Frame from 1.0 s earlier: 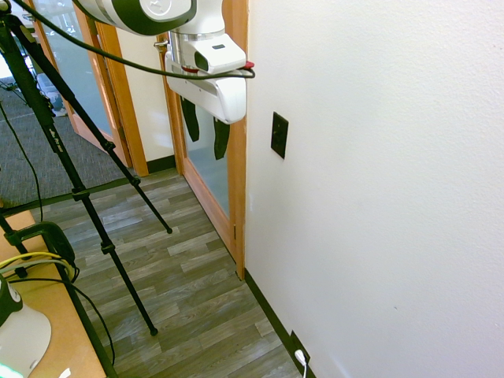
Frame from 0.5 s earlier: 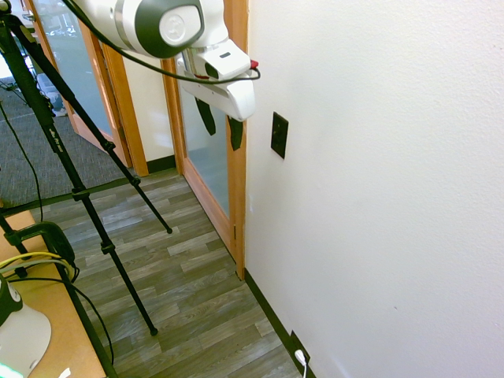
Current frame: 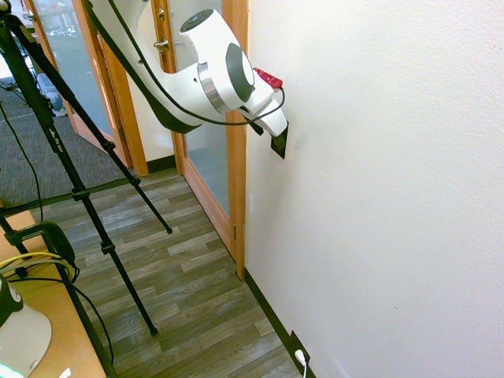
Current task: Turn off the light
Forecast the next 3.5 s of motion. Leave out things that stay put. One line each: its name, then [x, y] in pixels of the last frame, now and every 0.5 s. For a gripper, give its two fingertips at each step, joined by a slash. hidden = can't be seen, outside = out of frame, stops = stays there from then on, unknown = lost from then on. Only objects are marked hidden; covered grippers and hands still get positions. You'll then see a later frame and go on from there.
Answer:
gripper: [280, 144]/[261, 132] [275, 136]/[257, 125] [273, 131]/[262, 123] [275, 132]/[272, 130] [273, 139]/[272, 138] [272, 140]/[272, 139] [270, 139]/[266, 136] [262, 148]/[250, 137]

